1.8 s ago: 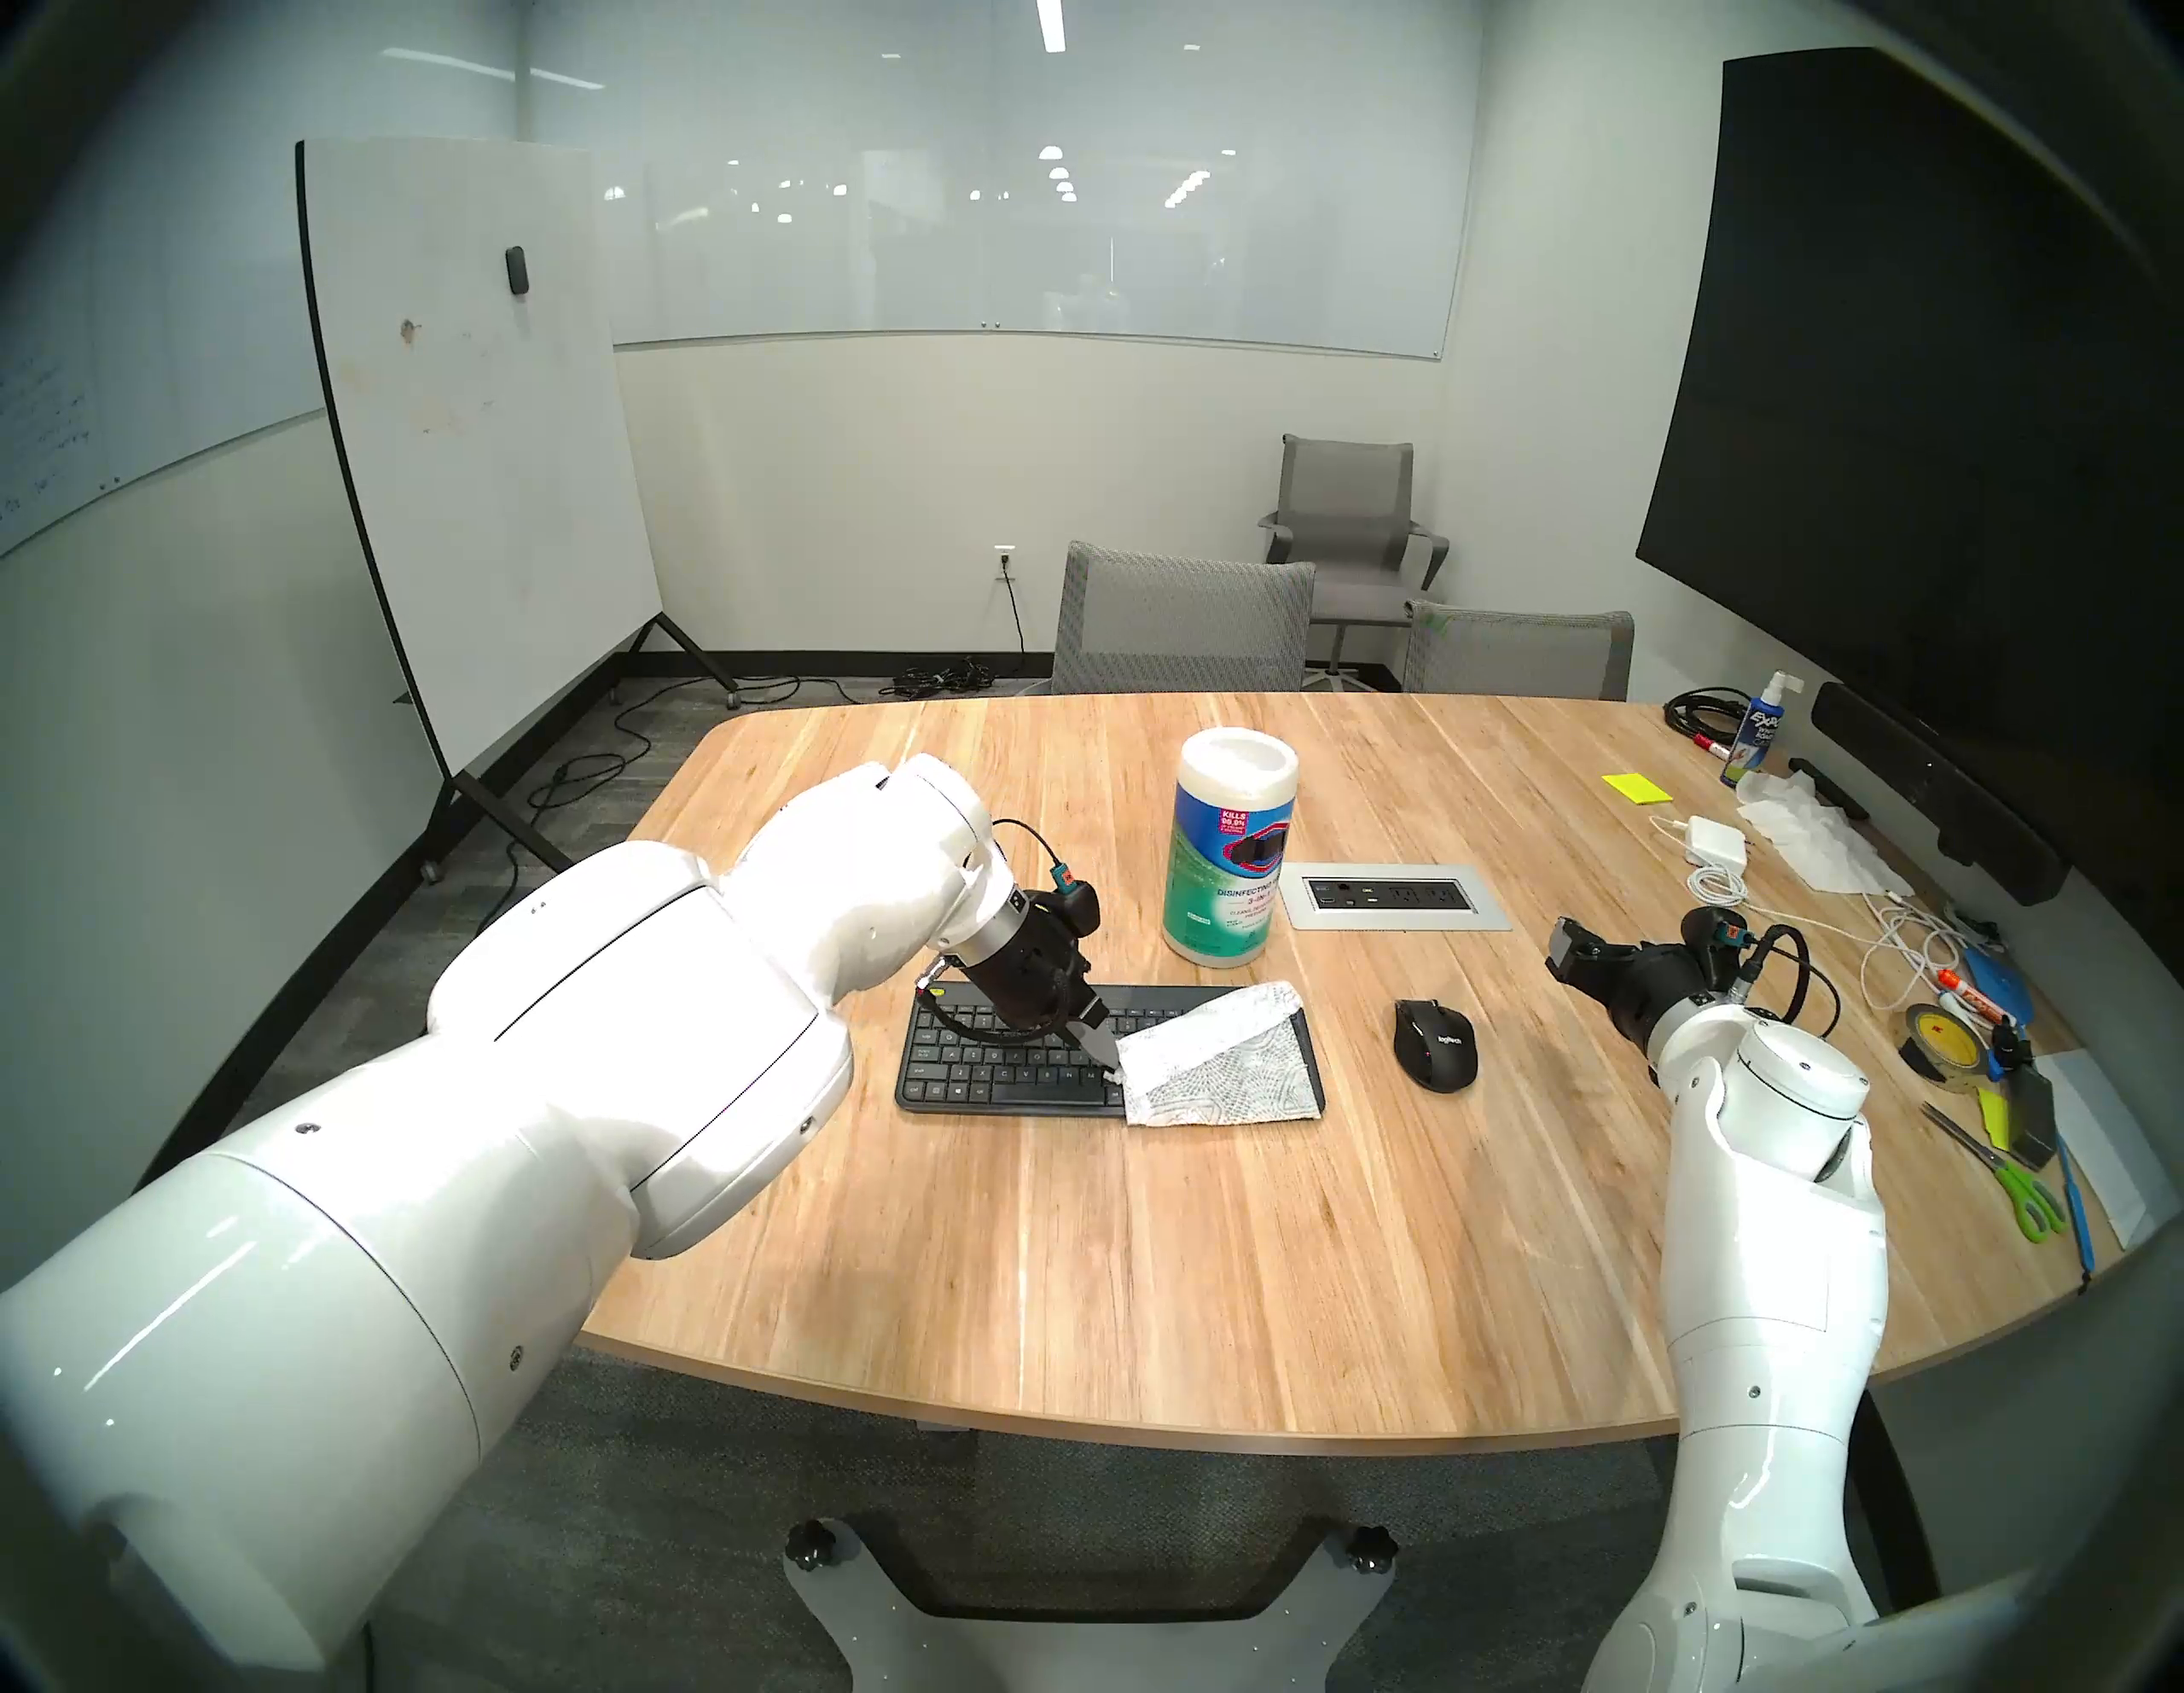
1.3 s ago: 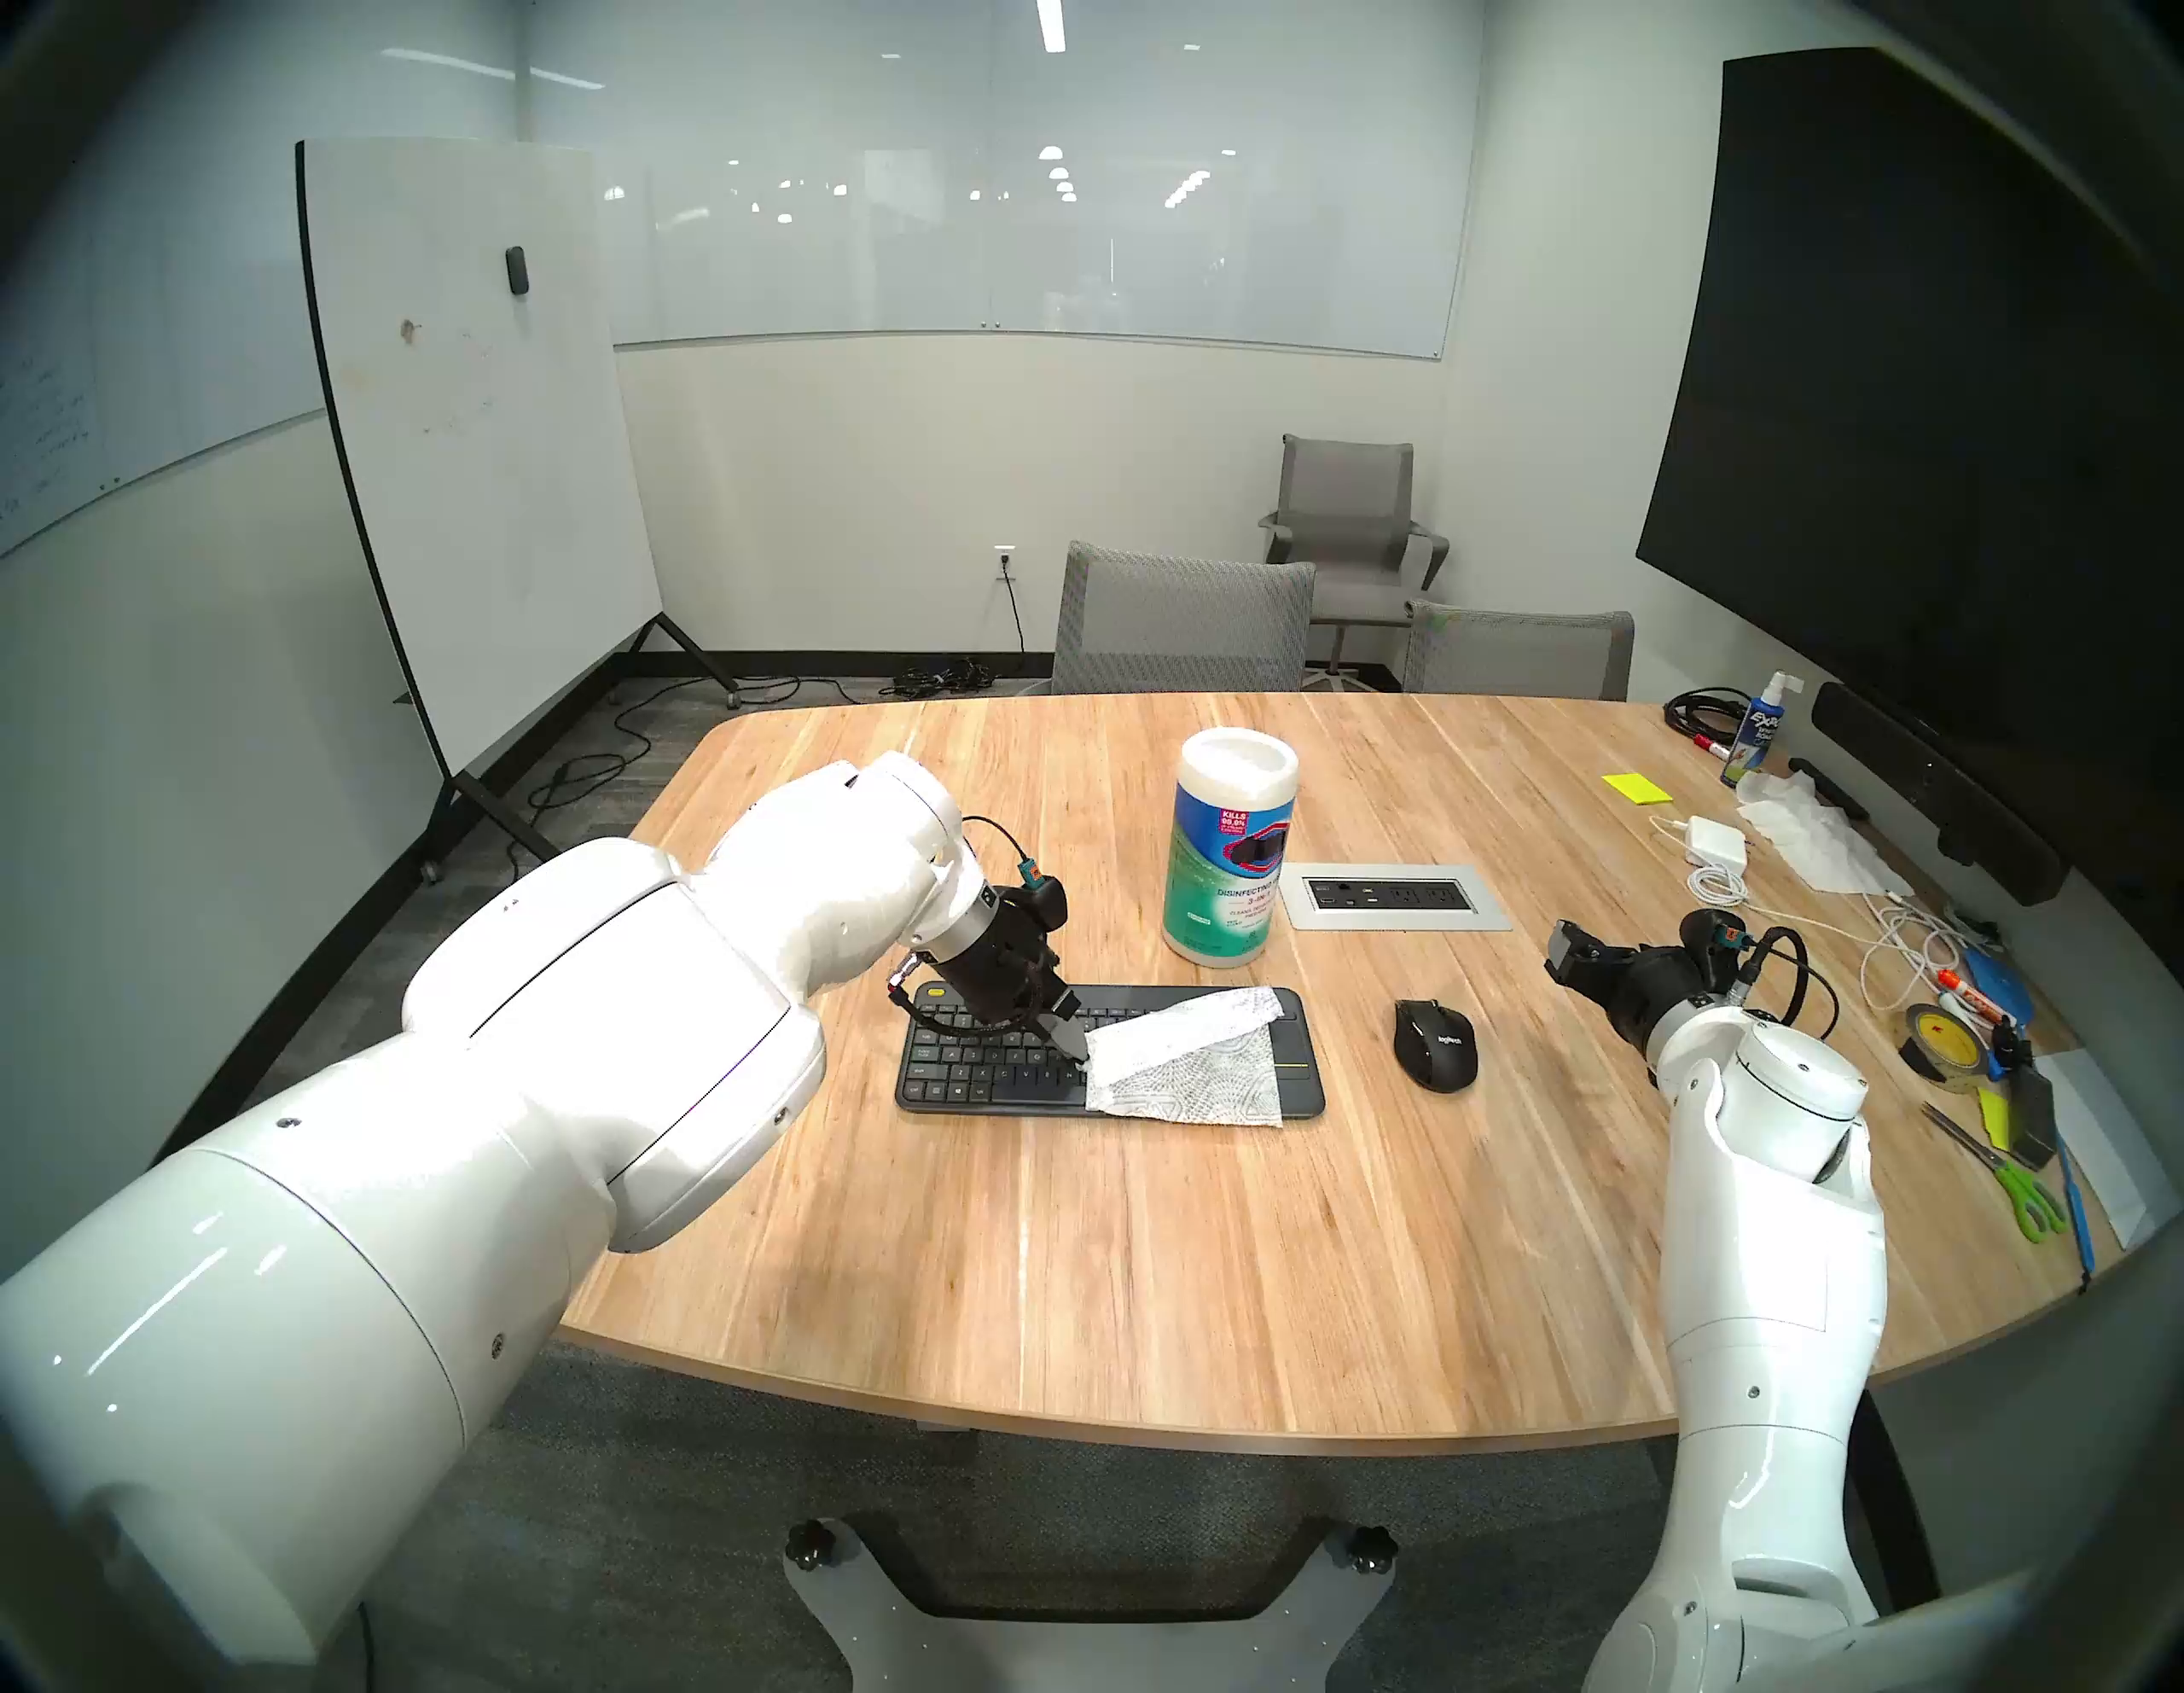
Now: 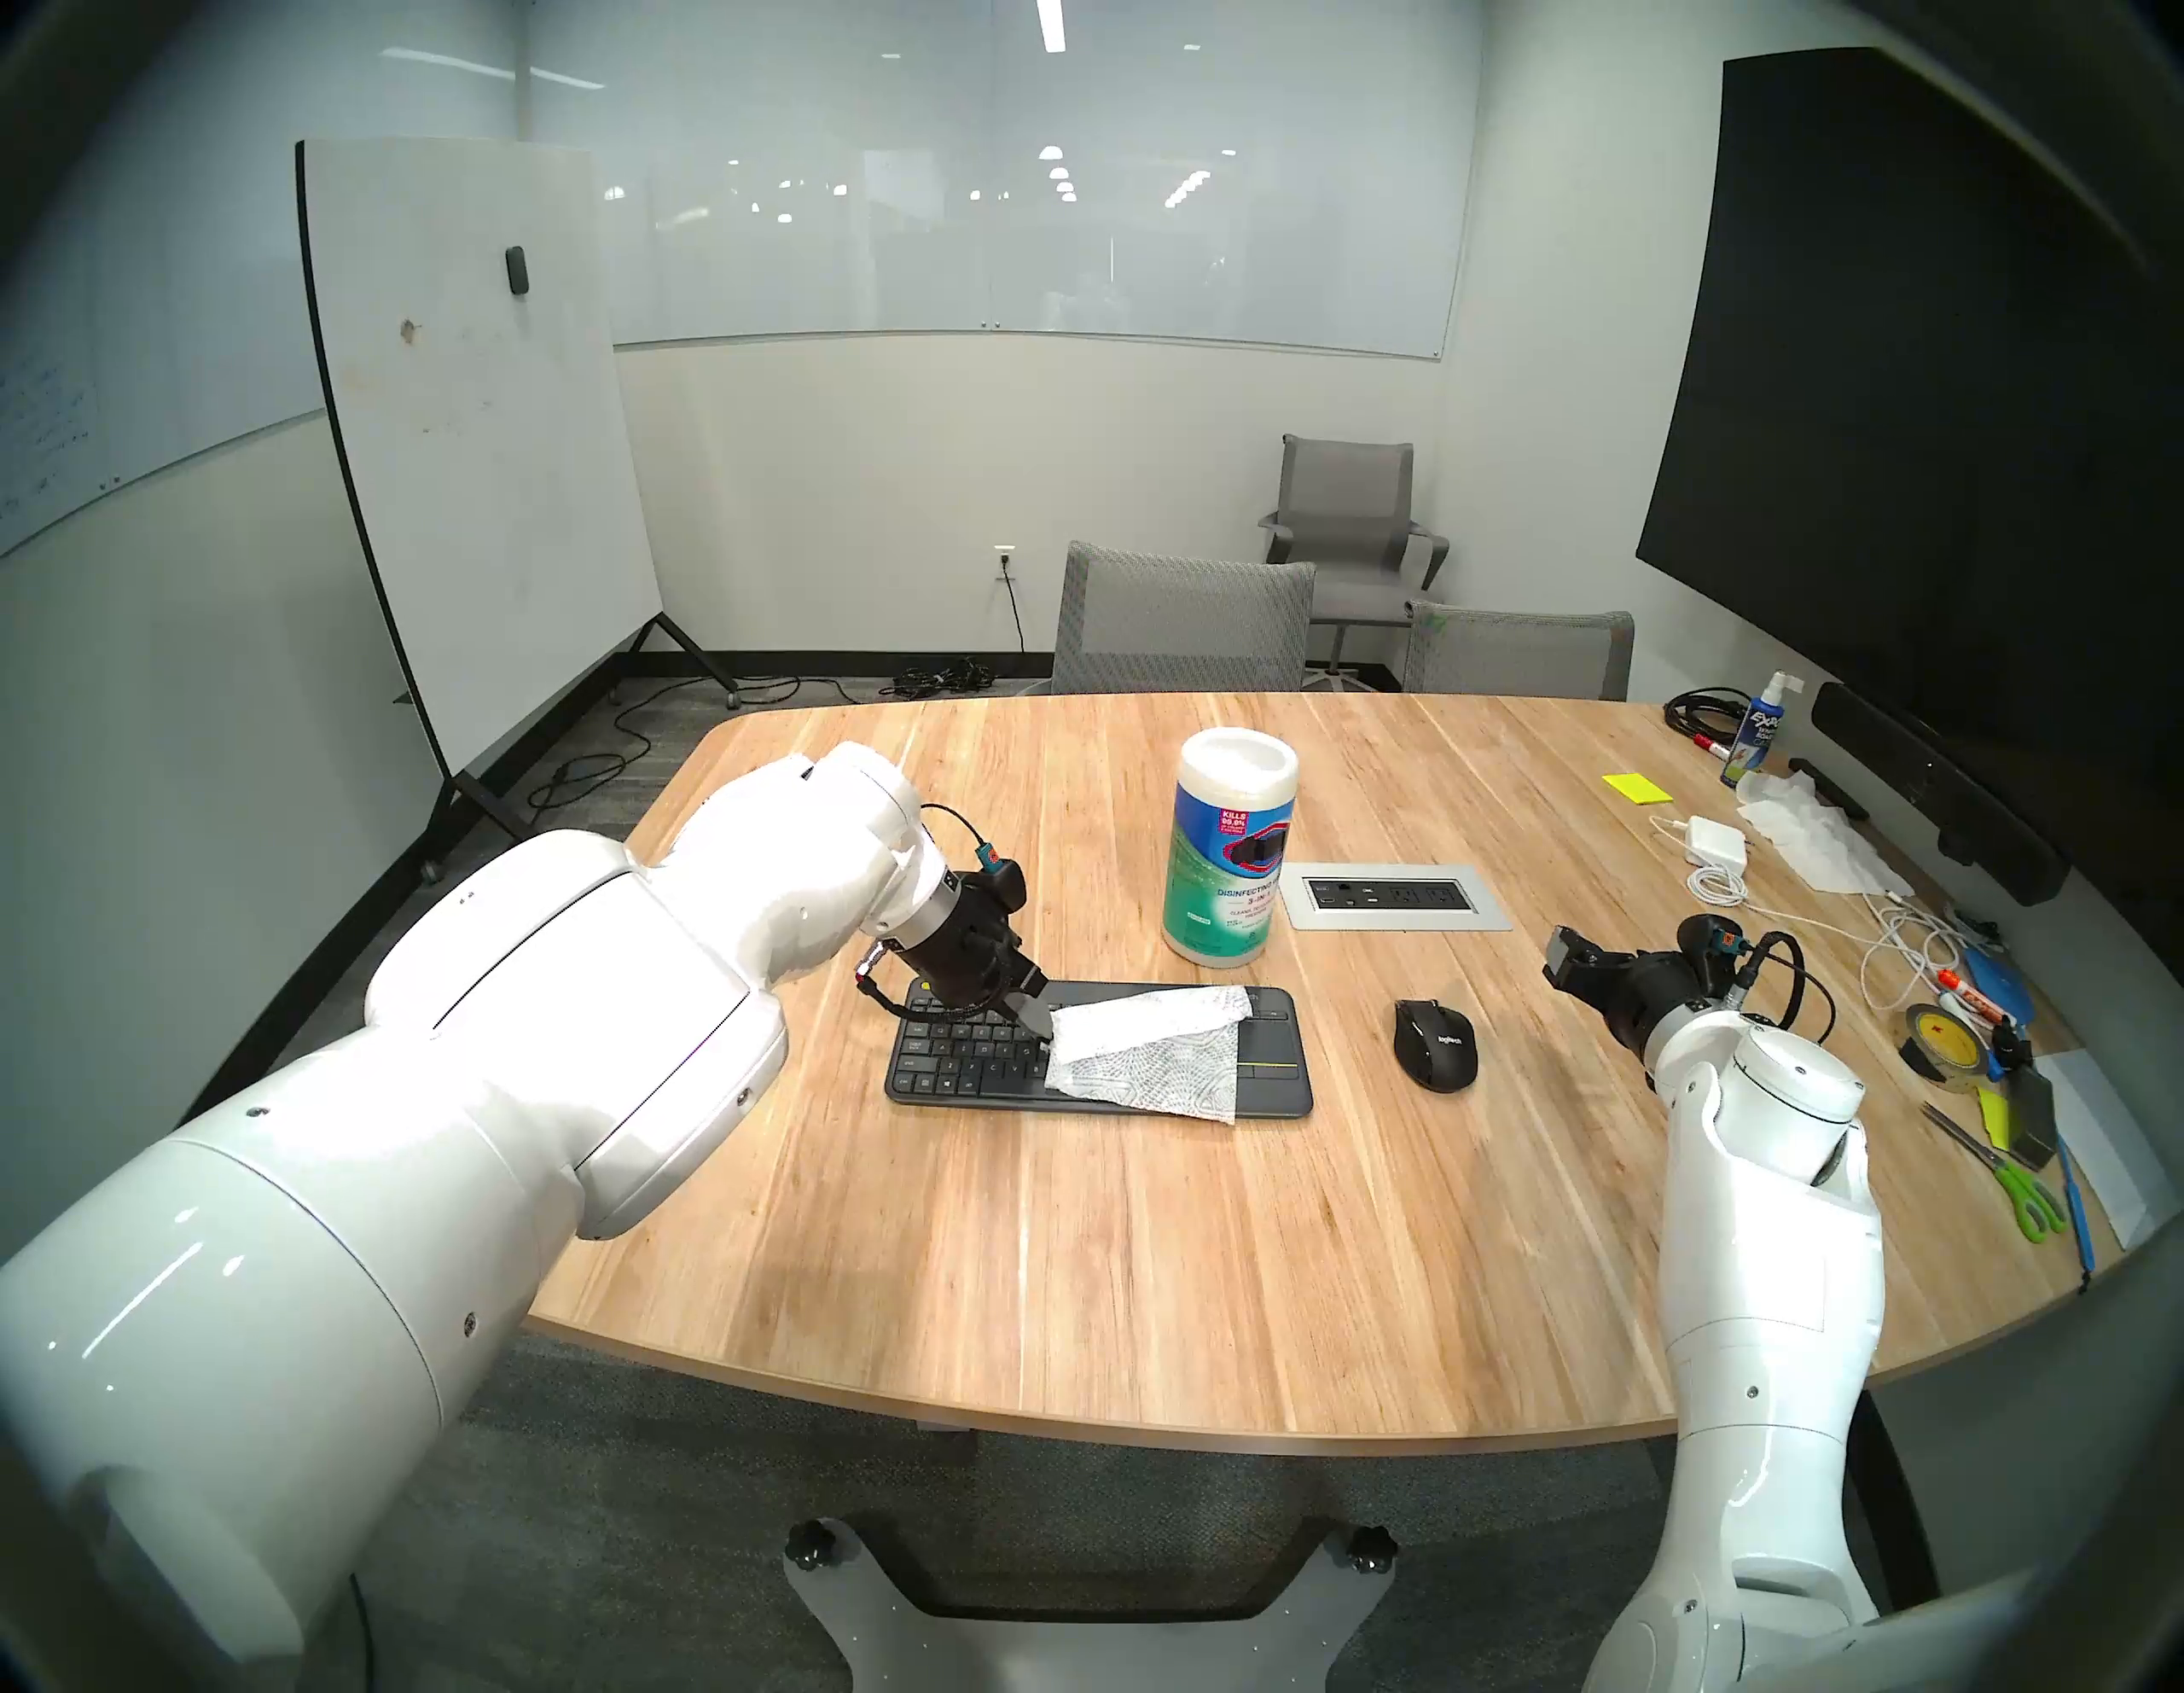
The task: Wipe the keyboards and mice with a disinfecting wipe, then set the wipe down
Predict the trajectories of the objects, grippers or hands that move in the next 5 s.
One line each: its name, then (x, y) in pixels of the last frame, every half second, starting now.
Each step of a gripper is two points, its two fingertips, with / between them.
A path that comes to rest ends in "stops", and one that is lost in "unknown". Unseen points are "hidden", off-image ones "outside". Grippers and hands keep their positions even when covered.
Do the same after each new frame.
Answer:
white disinfecting wipe: (1150, 1051) (1133, 1046) (1116, 1039) (1107, 1036) (1100, 1035) (1083, 1032) (1054, 1023) (1027, 1014) (996, 1007) (954, 1001) (912, 993)
robot's left gripper: (1052, 1030)/(1054, 1031) (1034, 1025)/(1036, 1026) (1016, 1026)/(1018, 1026) (1009, 1025)/(1012, 1026) (1001, 1022)/(1002, 1022) (989, 1018)/(991, 1018) (959, 1007)/(961, 1007) (933, 989)/(936, 989) (904, 986)/(906, 987) (867, 988)/(870, 988) (818, 983)/(820, 983)

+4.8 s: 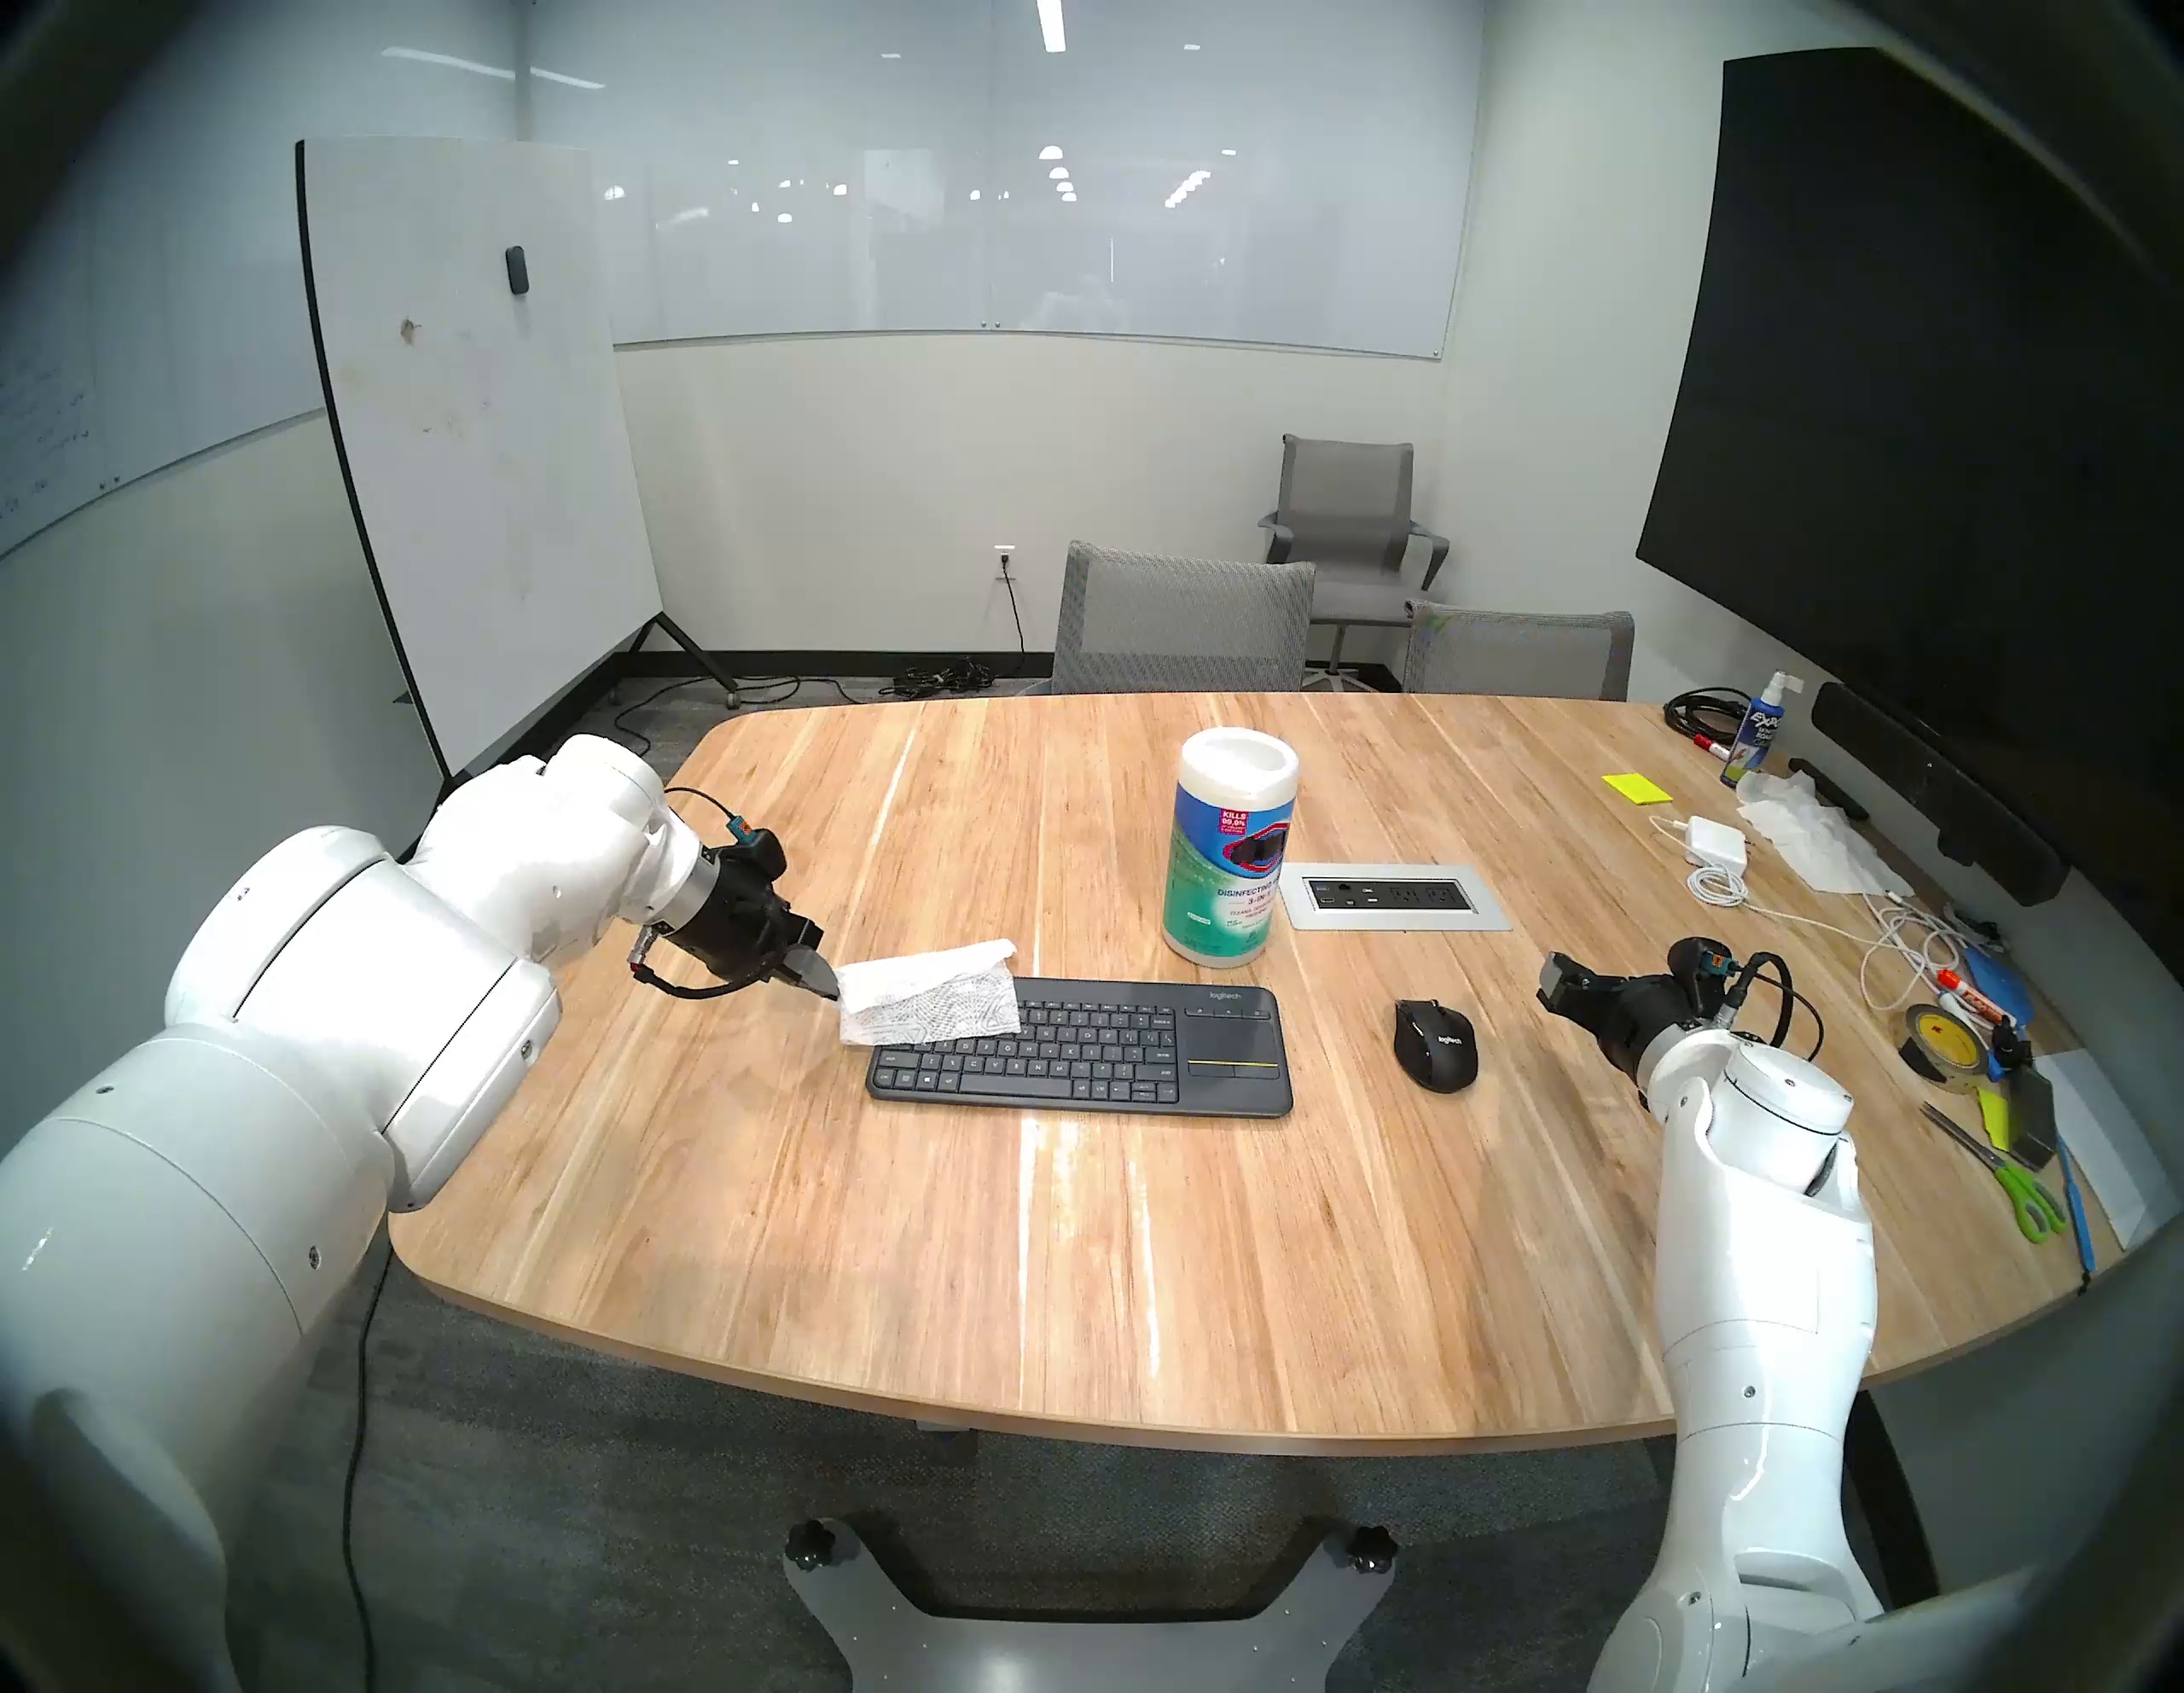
white disinfecting wipe: (928, 997) (887, 987) (877, 966) (897, 928) (964, 887) (1030, 848) (1084, 833) (1090, 855) (1082, 881) stops
robot's left gripper: (840, 987)/(842, 987) (798, 970)/(800, 970) (799, 925)/(800, 926) (857, 859)/(859, 859) (943, 797)/(944, 798) (1011, 759)/(1012, 760) (1068, 734)/(1068, 736) (1074, 753)/(1074, 755) (1065, 777)/(1065, 780) stops
robot's right gripper: (1626, 982)/(1547, 957) (1625, 984)/(1546, 960) (1625, 983)/(1547, 958) (1627, 979)/(1548, 954) (1628, 975)/(1549, 950) (1629, 970)/(1550, 945) (1630, 963)/(1551, 939) (1638, 925)/(1557, 902) (1656, 861)/(1575, 842) (1648, 840)/(1574, 826) (1610, 880)/(1551, 870)

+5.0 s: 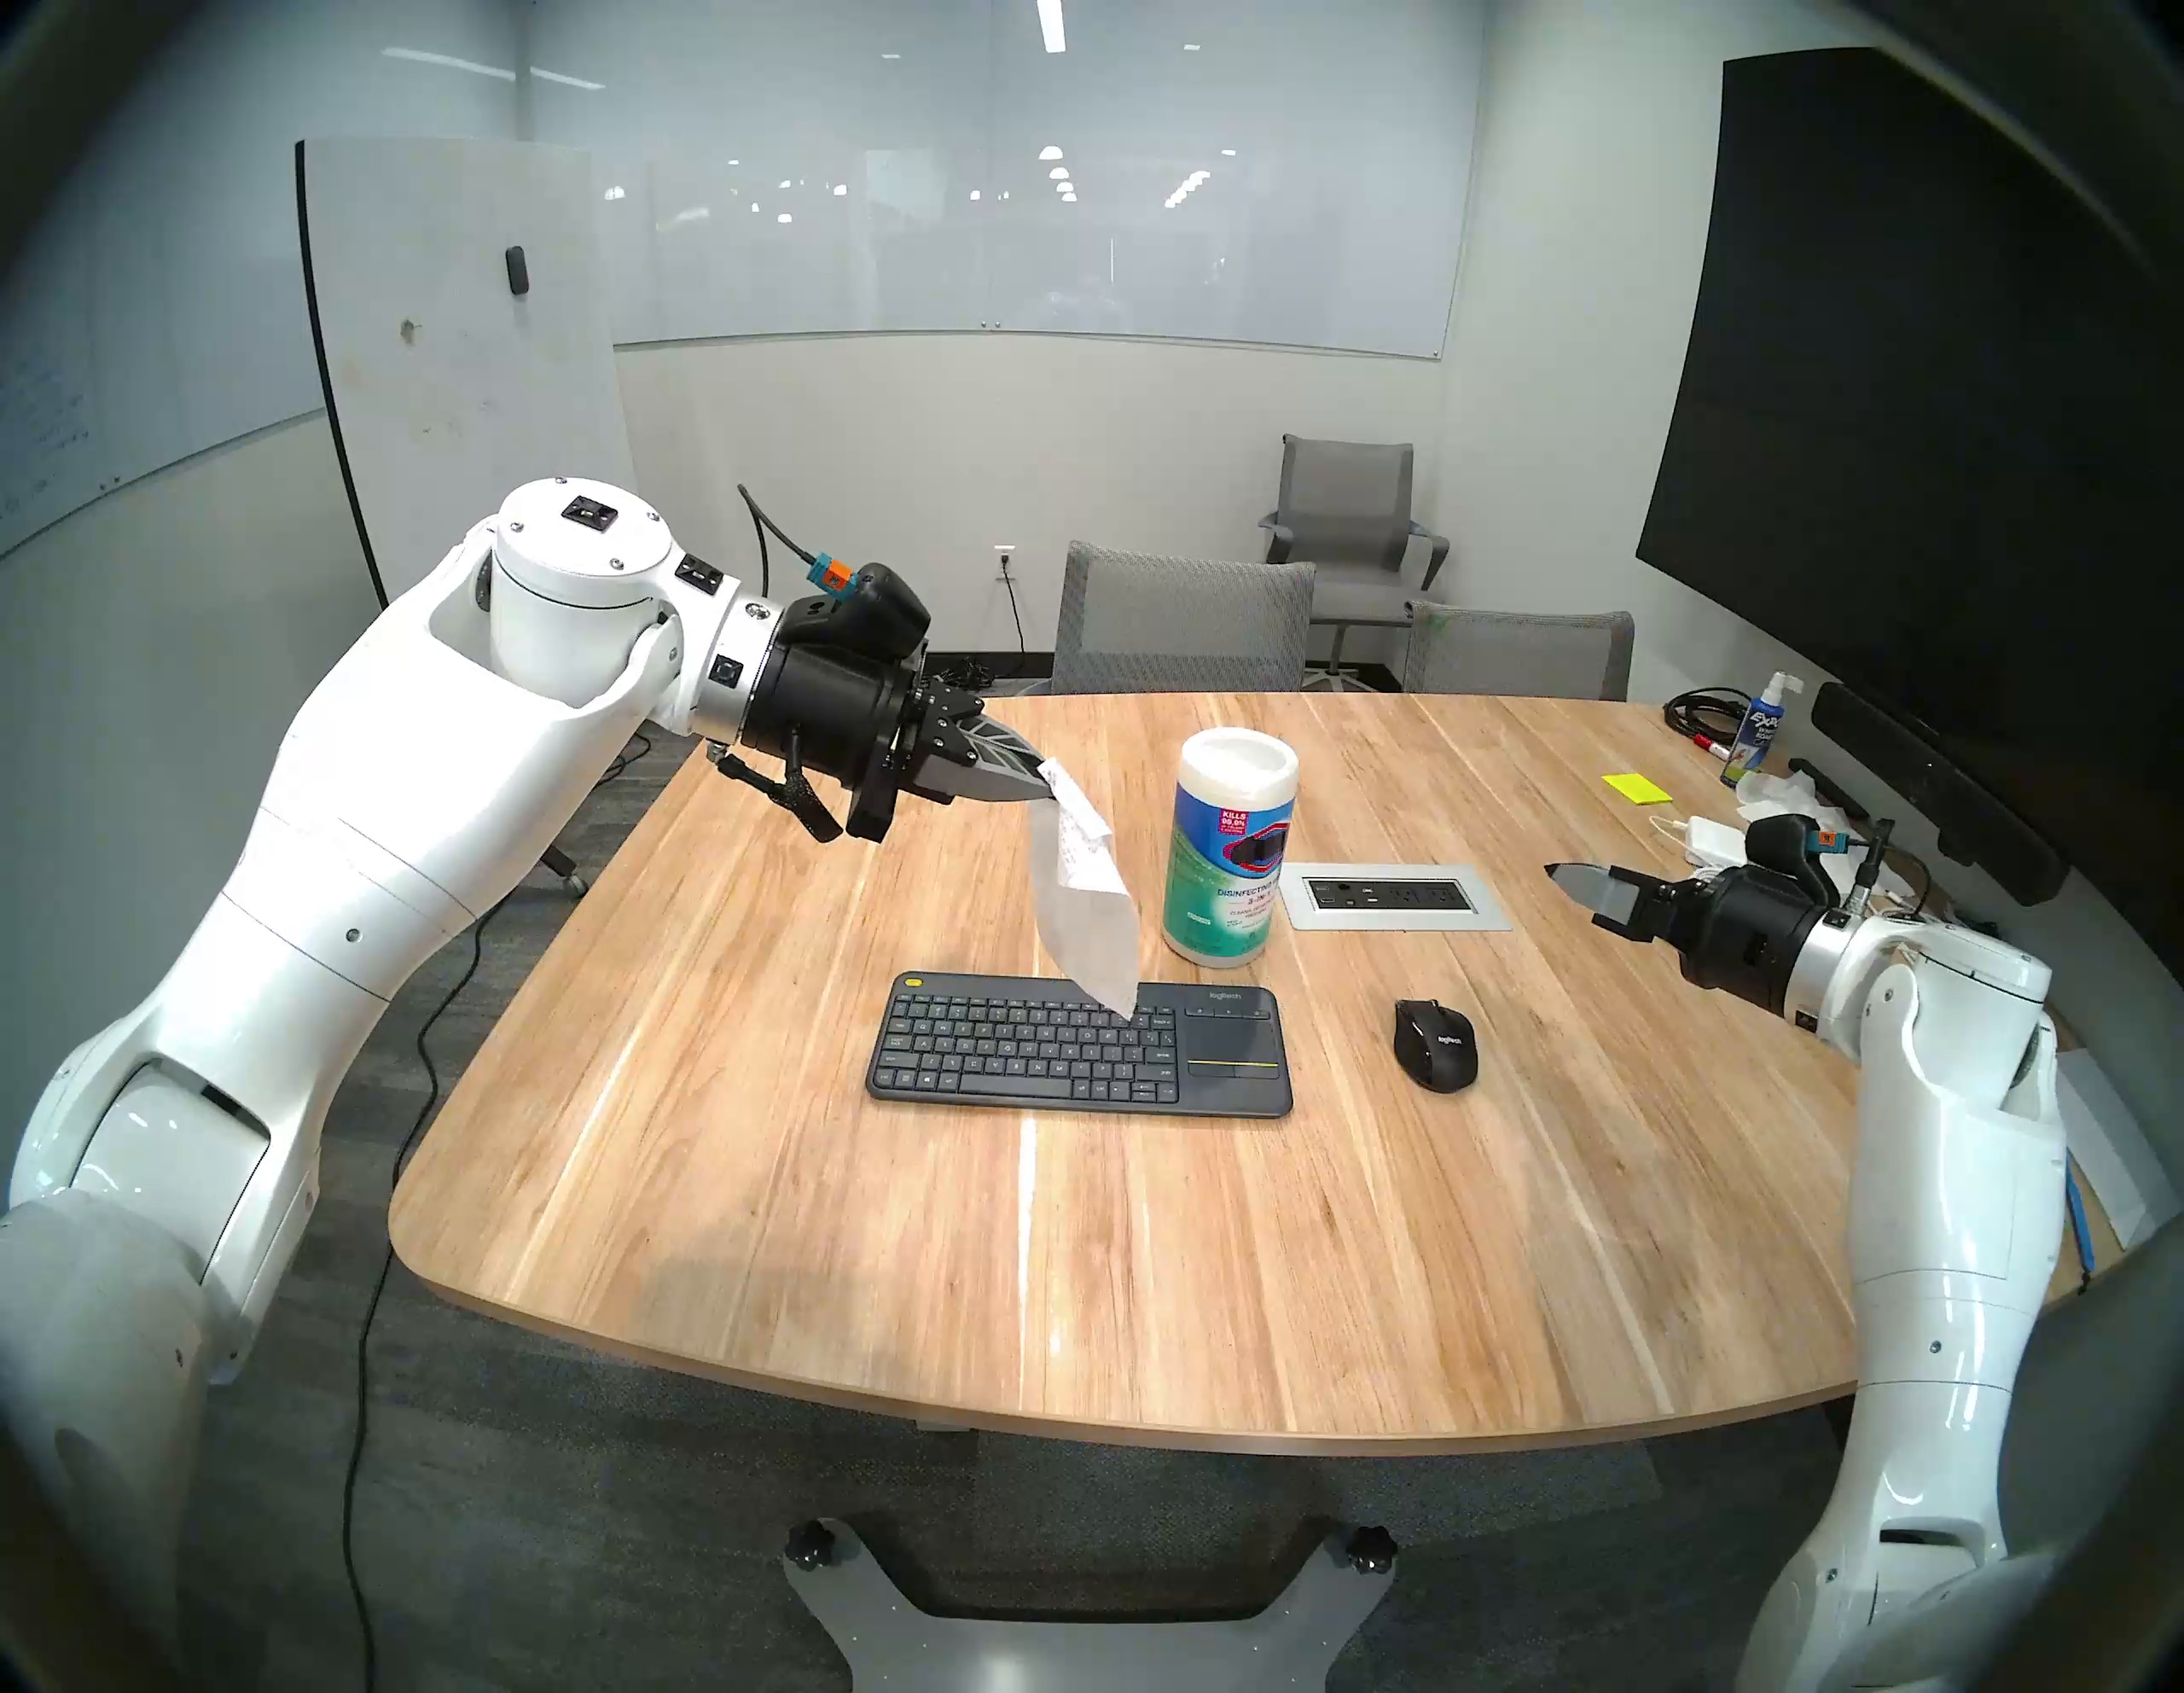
white disinfecting wipe: (1082, 891) (1042, 855) (1017, 852) (1017, 860) (1017, 858) (1018, 855) (1021, 856) (1027, 862) (1055, 838) (1121, 825) (1164, 803)
robot's left gripper: (1062, 782)/(1062, 786) (1012, 744)/(1013, 747) (986, 747)/(988, 750) (984, 761)/(987, 763) (984, 756)/(986, 758) (985, 752)/(987, 755) (993, 753)/(995, 756) (999, 767)/(1000, 769) (1018, 737)/(1021, 739) (1099, 725)/(1101, 727) (1137, 698)/(1139, 700)
robot's right gripper: (1610, 880)/(1551, 870) (1602, 924)/(1551, 913) (1574, 938)/(1533, 930) (1567, 966)/(1535, 961) (1569, 960)/(1543, 961) stops

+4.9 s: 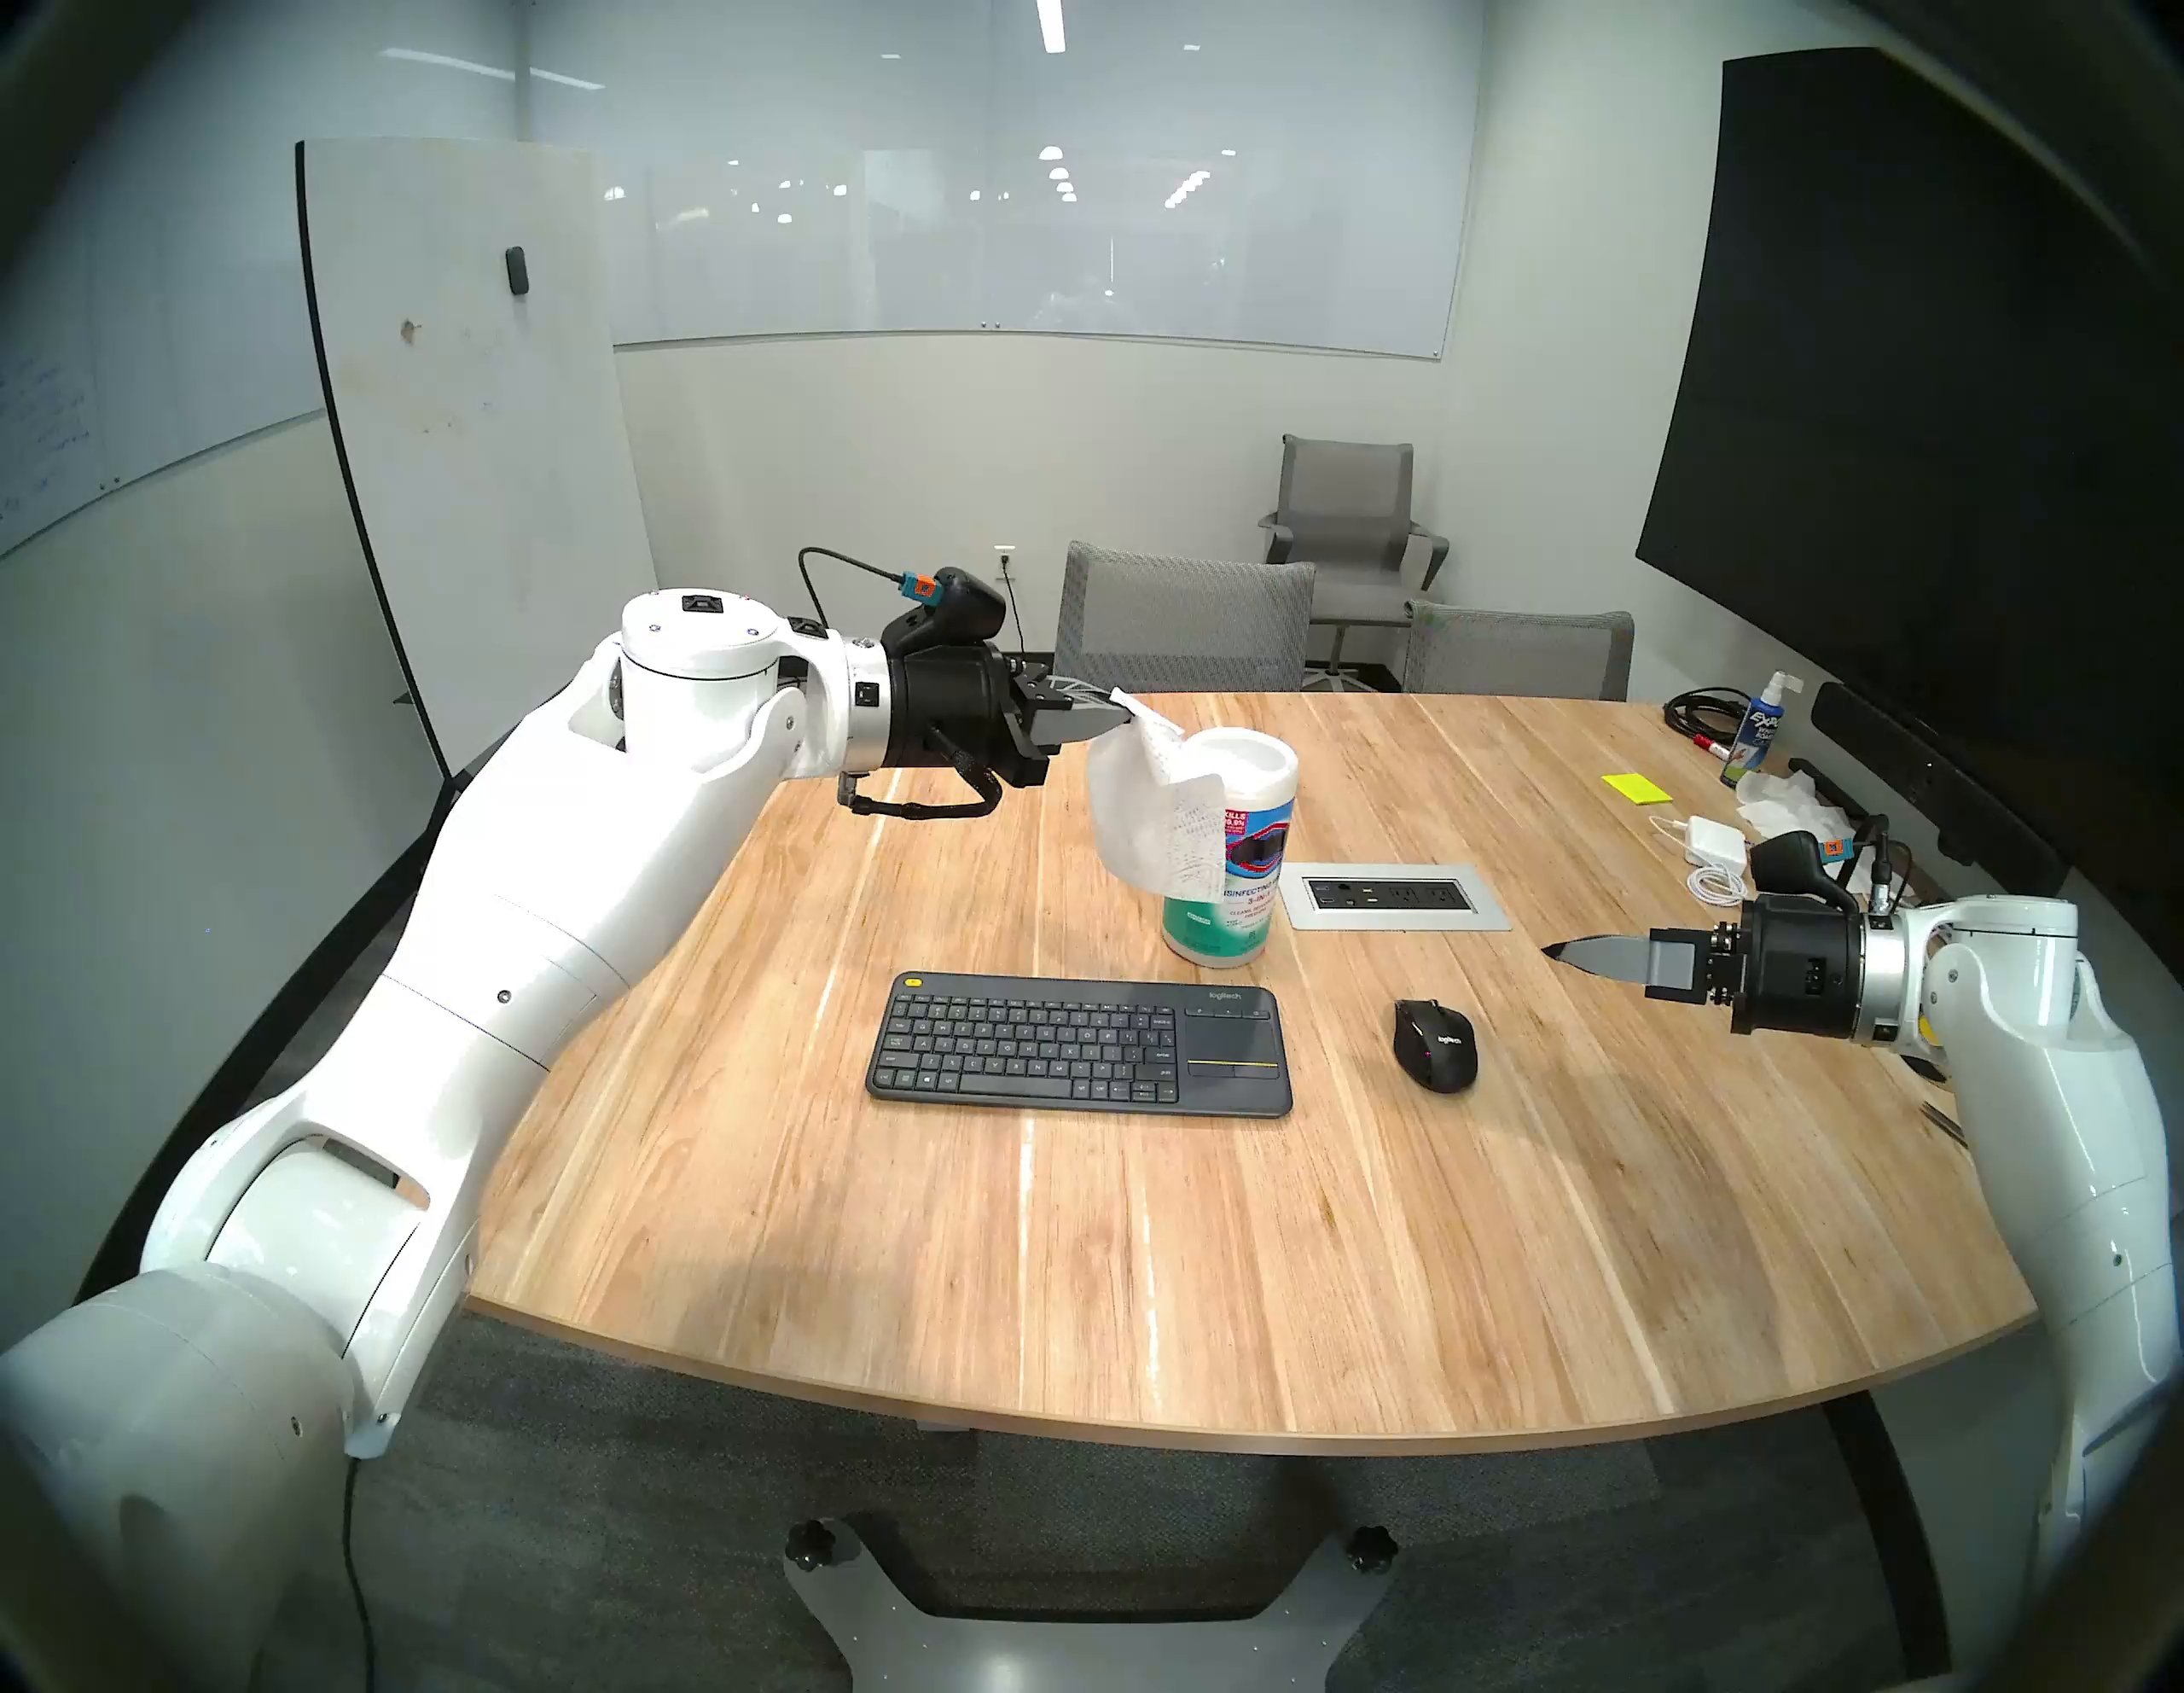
white disinfecting wipe: (1157, 806) (1191, 792) stops
robot's left gripper: (1132, 704)/(1133, 706) (1166, 687)/(1168, 689) stops
robot's right gripper: (1573, 951)/(1552, 954) (1572, 951)/(1552, 955) (1538, 961)/(1521, 965) (1472, 950)/(1459, 965) (1376, 929)/(1350, 948) (1303, 873)/(1261, 886) (1279, 835)/(1225, 841) (1273, 812)/(1216, 811) (1262, 812)/(1204, 810) (1237, 829)/(1179, 828) (1205, 830)/(1202, 830)

